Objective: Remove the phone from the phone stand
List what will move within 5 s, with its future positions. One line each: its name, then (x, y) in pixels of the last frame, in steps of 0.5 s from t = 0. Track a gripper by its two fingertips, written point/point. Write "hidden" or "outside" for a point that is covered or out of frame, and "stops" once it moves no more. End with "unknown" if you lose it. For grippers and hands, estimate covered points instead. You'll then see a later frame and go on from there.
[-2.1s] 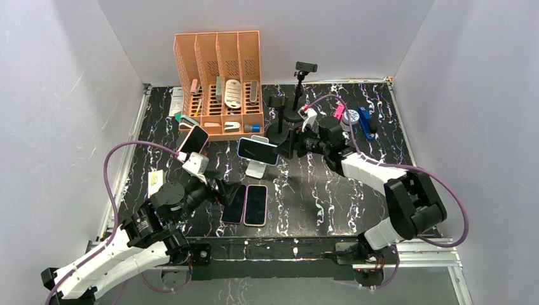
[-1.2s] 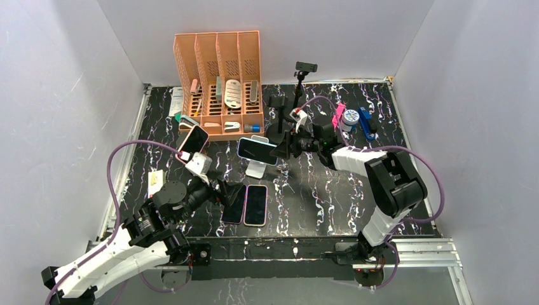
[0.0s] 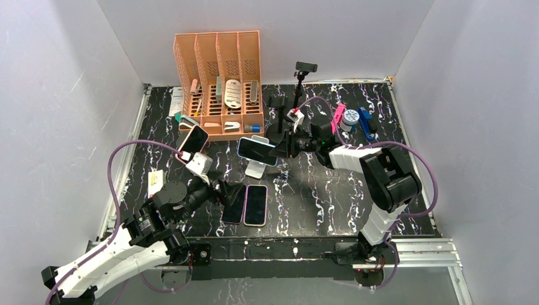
phone in light blue case: (258, 152) (258, 152) (258, 152) (260, 152) (264, 153) (269, 157) (269, 158) (269, 160) (266, 166) (264, 176) (268, 201)
robot's left gripper: (224, 171)/(243, 182) (224, 171)/(243, 182) (224, 171)/(243, 182) (224, 171)/(243, 182) (219, 169)/(238, 180) (221, 166)/(239, 175) (251, 159)/(260, 164) (260, 157)/(264, 159) (261, 156)/(262, 157) (257, 165)/(258, 165) (266, 192)/(266, 194)
robot's right gripper: (269, 152)/(272, 150) (268, 151)/(271, 148) (269, 152)/(269, 152) (270, 150)/(271, 149) (275, 153)/(276, 152) (288, 160)/(288, 160) (291, 160)/(291, 159) (285, 166)/(285, 165) (282, 170)/(281, 169) (281, 182)/(281, 175) (283, 201)/(283, 191)

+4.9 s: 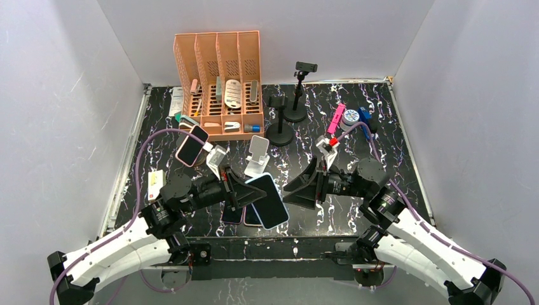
phone in light blue case: (267, 201) (271, 204) (273, 203) (275, 203) (285, 200) (288, 205) (284, 209) (281, 207) stops
robot's left gripper: (265, 190)/(266, 191) (271, 195)/(271, 196) (273, 193)/(273, 195) (273, 194)/(274, 195) (237, 170)/(251, 181) (220, 163)/(240, 173) stops
robot's right gripper: (283, 198)/(284, 188) (283, 209)/(281, 201) (280, 211)/(280, 208) (276, 211)/(276, 210) (285, 200)/(286, 200) (291, 216)/(292, 216) (284, 213)/(285, 213) (281, 210)/(282, 210) (278, 207)/(281, 209) (280, 205)/(286, 208) (282, 207)/(289, 210)

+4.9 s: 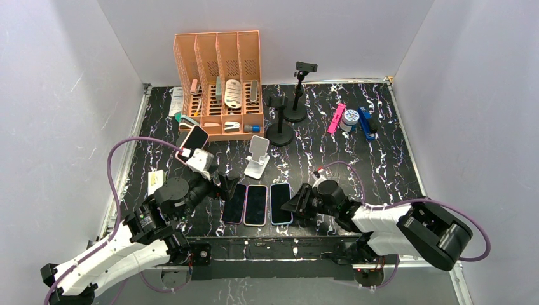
robot's left gripper: (219, 165)/(240, 176) (219, 165)/(240, 176) (219, 165)/(239, 176) (219, 166)/(239, 176) (219, 165)/(239, 175) (196, 164)/(220, 167) (177, 166)/(199, 159) (175, 172)/(191, 158) (175, 168)/(187, 154) (179, 163)/(189, 152) (183, 161)/(188, 154)
robot's right gripper: (282, 206)/(288, 210) (288, 207)/(295, 210) (287, 203)/(295, 205) (283, 203)/(290, 205) (285, 204)/(292, 206) (295, 193)/(304, 193) (295, 196)/(304, 196) stops

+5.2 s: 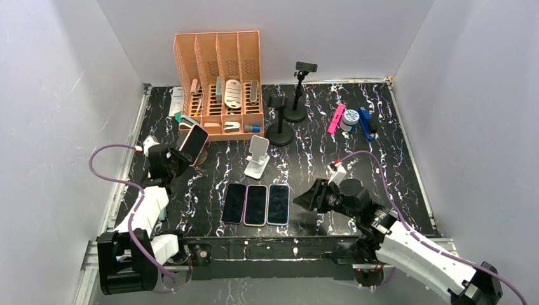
phone in pink case: (192, 146) (194, 146) (195, 146) (195, 146) (197, 146) (201, 145) (205, 144) (208, 147) (214, 149) (225, 154) (234, 160)
robot's left gripper: (184, 160)/(188, 156) (187, 160)/(190, 157) (189, 159)/(191, 157) (189, 158)/(191, 156) (193, 153)/(194, 151) (194, 152)/(195, 150) (195, 145)/(197, 143) (196, 145)/(197, 144) (202, 146)/(204, 144) (212, 151)/(214, 149) (221, 156)/(222, 154)

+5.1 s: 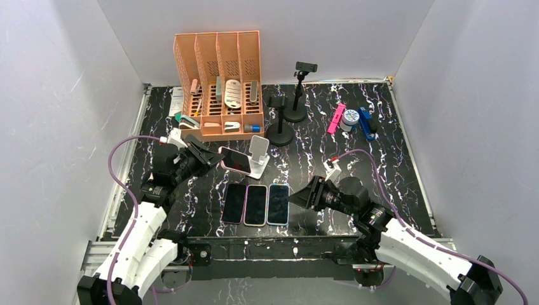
phone in pink case: (235, 161) (243, 158) (250, 145) (252, 172) (257, 195) stops
robot's left gripper: (222, 157)/(223, 155) (228, 155)/(229, 153) (233, 138)/(233, 136) (235, 123)/(235, 123) (230, 138)/(233, 134) (203, 157)/(218, 152) (186, 162)/(205, 156) stops
robot's right gripper: (288, 197)/(295, 198) (285, 195)/(292, 197) (281, 175)/(285, 178) (273, 156)/(274, 159) (273, 166)/(281, 169) (259, 188)/(282, 186) (258, 189)/(281, 185) (252, 193)/(274, 189) (246, 198)/(268, 193) stops

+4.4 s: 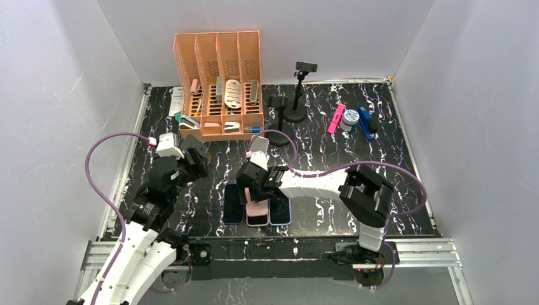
phone in pink case: (257, 195) (257, 195) (257, 195) (258, 194) (259, 192) (256, 185) (262, 184) (254, 189) (262, 246) (267, 249) (267, 249)
robot's left gripper: (186, 162)/(206, 158) (186, 162)/(206, 158) (186, 163)/(206, 158) (185, 163)/(205, 158) (192, 161)/(210, 156) (218, 150)/(229, 143) (245, 165)/(244, 165) (251, 173)/(244, 182) (251, 173)/(244, 183) (249, 172)/(253, 177) (232, 191)/(246, 190)
robot's right gripper: (245, 198)/(267, 193) (246, 198)/(267, 193) (246, 198)/(266, 193) (248, 198)/(268, 194) (249, 189)/(264, 186) (254, 187)/(258, 179) (267, 190)/(262, 175) (259, 190)/(251, 177) (258, 173)/(255, 167) (271, 180)/(277, 173) (275, 244)/(293, 242)

